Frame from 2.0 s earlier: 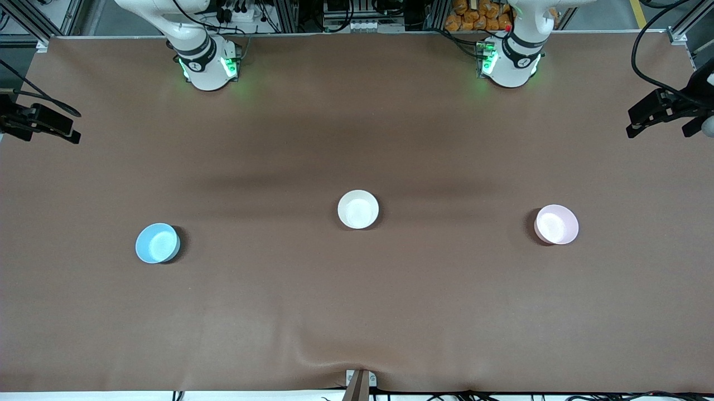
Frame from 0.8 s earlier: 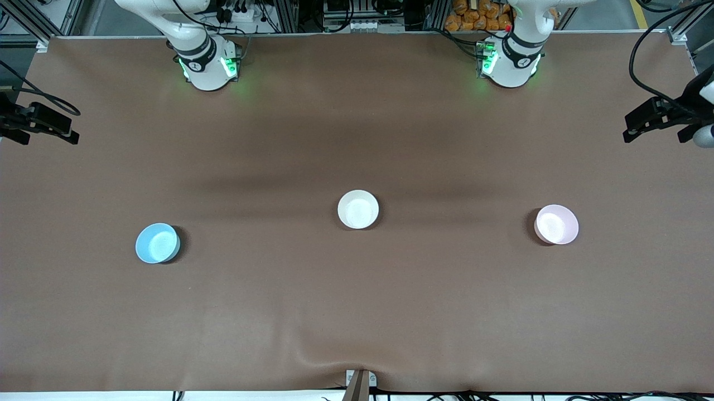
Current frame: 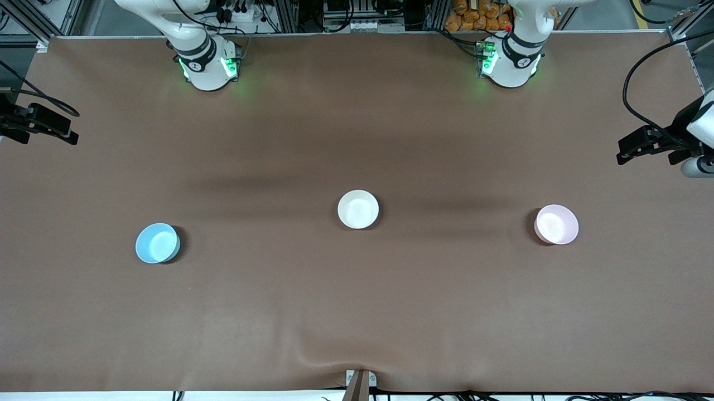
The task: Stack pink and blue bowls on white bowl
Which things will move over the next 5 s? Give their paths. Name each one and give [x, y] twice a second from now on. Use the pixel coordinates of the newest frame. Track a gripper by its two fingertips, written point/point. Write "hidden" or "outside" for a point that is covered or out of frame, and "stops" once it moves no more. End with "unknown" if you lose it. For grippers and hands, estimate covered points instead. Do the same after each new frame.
robot's left gripper: [621, 161]/[668, 160] [617, 162]/[663, 162] [615, 171]/[659, 170] [607, 186]/[649, 185] [611, 193]/[652, 194] [594, 205]/[633, 206] [571, 209]/[605, 210] [560, 220]/[592, 221] [557, 222]/[588, 222] [562, 220]/[591, 220] [565, 224]/[578, 224]
robot's right gripper: [31, 140]/[76, 140] [31, 140]/[76, 140] [31, 140]/[76, 140] [31, 140]/[76, 140] [31, 140]/[76, 140] [30, 140]/[75, 141] [32, 145]/[76, 147] [54, 172]/[95, 174] [64, 203]/[101, 207] [76, 219]/[111, 223] [89, 234]/[122, 238]

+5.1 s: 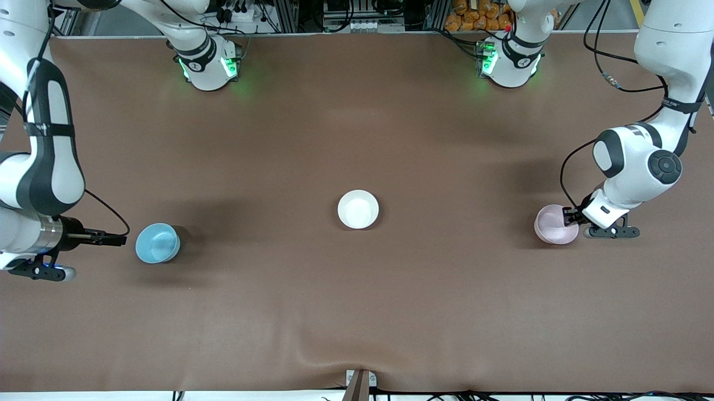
pink bowl: [557, 224] [556, 223] [552, 226] [521, 219] [464, 209] [421, 204] [381, 200] [357, 198] [356, 202] [357, 208] [357, 209]
blue bowl: [157, 243] [157, 243] [157, 243] [157, 243] [158, 241] [158, 240] [158, 239] [164, 238] [180, 236] [193, 235] [219, 231]
robot's left gripper: [565, 224]/[576, 224] [572, 226]/[574, 226] [574, 229]/[575, 229] [543, 222]/[544, 222] [483, 210]/[484, 210] [420, 195]/[421, 195] [393, 197]/[394, 197] [374, 200]/[376, 200] [374, 201]/[375, 201] [371, 209]/[384, 209] [402, 226]/[437, 223]
robot's right gripper: [91, 235]/[123, 240] [109, 239]/[139, 244] [117, 238]/[145, 243] [124, 235]/[151, 241] [142, 236]/[149, 238] [142, 239]/[143, 240] [137, 237]/[138, 238] [144, 235]/[145, 235] [168, 233]/[169, 233] [170, 232]/[171, 233] [182, 232]/[183, 232]

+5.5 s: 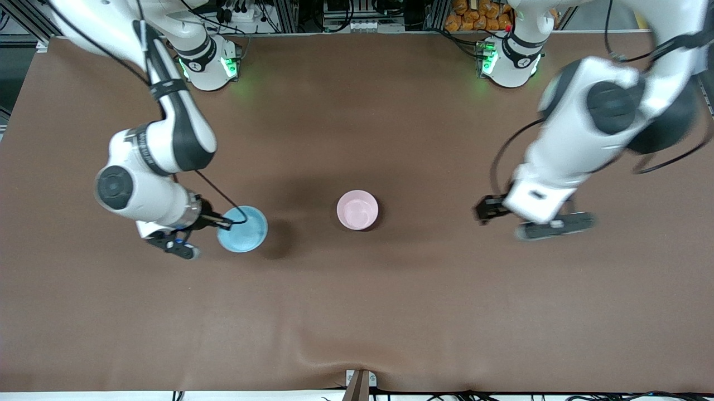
blue bowl: [242, 228] [286, 216] [331, 206] [346, 205] [352, 207] stops
robot's left gripper: [479, 221]/[518, 214] [575, 193]/[618, 185] [603, 179]/[649, 173] [614, 160]/[661, 155] [625, 143]/[673, 137] [620, 145]/[669, 139] [622, 147]/[670, 142] [618, 148]/[667, 143] [607, 146]/[655, 142] [609, 147]/[657, 142] [602, 143]/[649, 140]
robot's right gripper: [224, 223]/[225, 224] [270, 208]/[271, 209] [316, 199]/[317, 200] [338, 194]/[339, 195] [339, 199]/[340, 199] [337, 199]/[342, 202] [319, 204]/[342, 218] [246, 212]/[274, 223] [155, 211]/[183, 219] [96, 186]/[130, 190] [68, 164]/[109, 165]

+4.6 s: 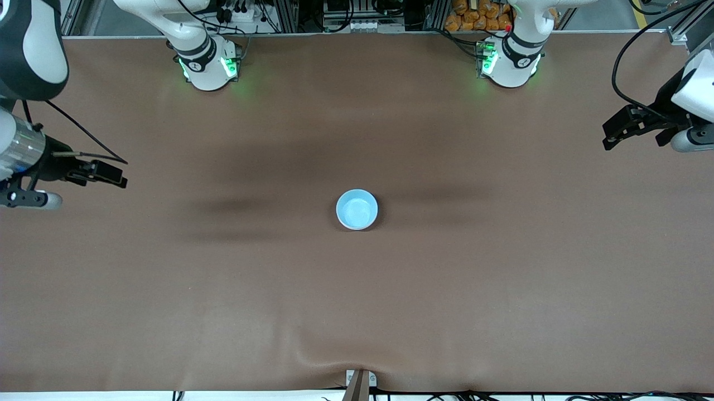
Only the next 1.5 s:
robot's right gripper: [88, 182]/[125, 184] [60, 157]/[102, 157] [51, 148]/[94, 149] [48, 147]/[91, 149]

